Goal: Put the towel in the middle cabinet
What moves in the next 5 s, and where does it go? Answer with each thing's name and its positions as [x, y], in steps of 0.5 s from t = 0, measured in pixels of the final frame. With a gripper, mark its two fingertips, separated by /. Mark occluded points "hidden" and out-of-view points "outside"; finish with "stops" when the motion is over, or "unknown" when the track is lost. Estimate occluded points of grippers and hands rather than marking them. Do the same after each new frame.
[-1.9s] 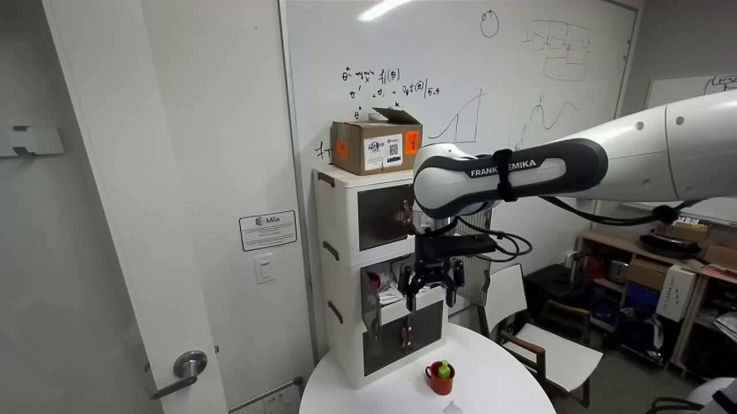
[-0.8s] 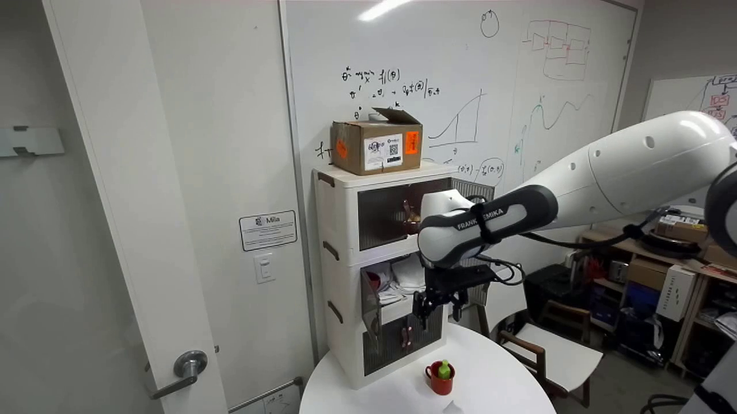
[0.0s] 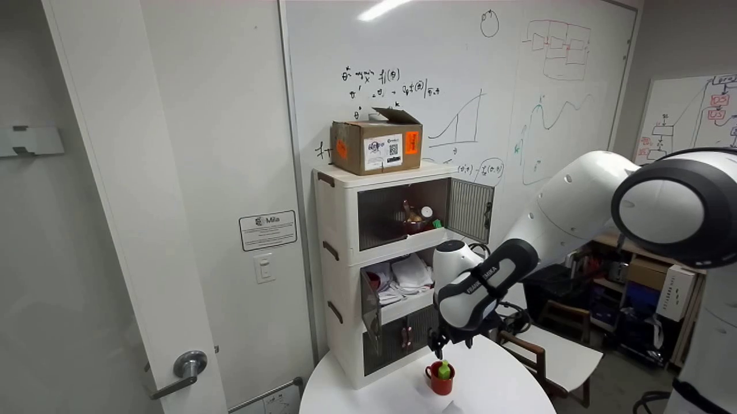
white towel with red stripe: [453, 411] [453, 411] [453, 411] hidden hidden hidden hidden hidden hidden [426, 393] [418, 373]
gripper: [467, 346]/[440, 356] [466, 346]/[440, 357] [464, 381]/[438, 393] [463, 409]/outside [465, 412]/outside outside outside outside [441, 403]/[438, 403] [429, 387]/[427, 387] [421, 358]/[418, 358]

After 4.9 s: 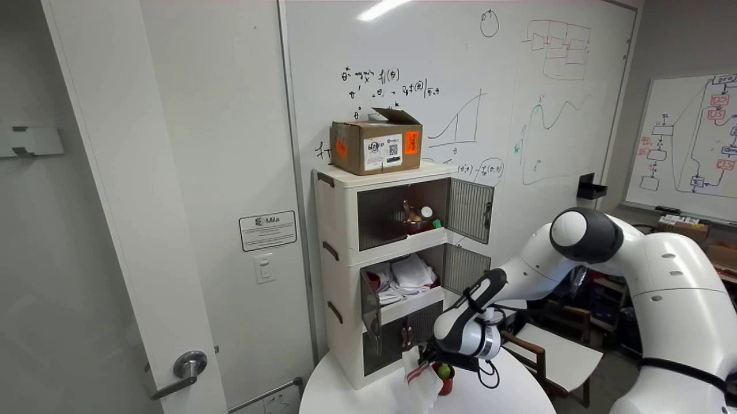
white towel with red stripe: [420, 381] [407, 323] [411, 282] [413, 279] [415, 276] [416, 273] [413, 272] [410, 271] stops
gripper: [423, 365]/[420, 364] [413, 310]/[410, 309] [420, 276]/[418, 274] [426, 260]/[425, 258] [426, 258]/[425, 255] [428, 264]/[427, 262] [428, 265]/[428, 262] [421, 261]/[421, 258] [419, 257]/[419, 255] [416, 265]/[416, 256] [418, 272]/[416, 253]

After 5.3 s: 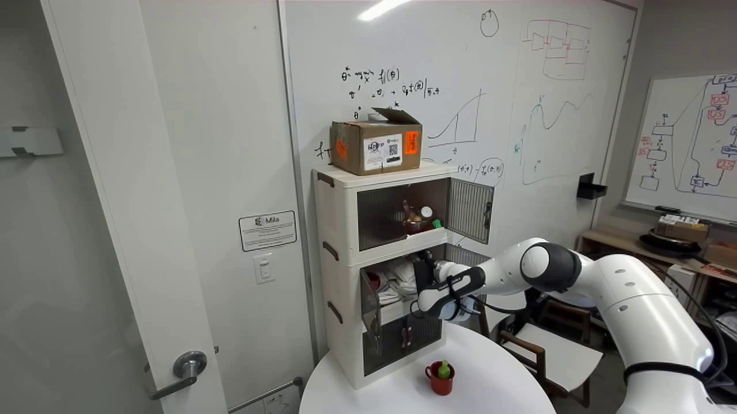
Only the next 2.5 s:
gripper: [418, 274]/[415, 254] [433, 272]/[427, 253] [433, 285]/[420, 266] [451, 285]/[432, 271] [445, 298]/[420, 291] [445, 305]/[421, 308]

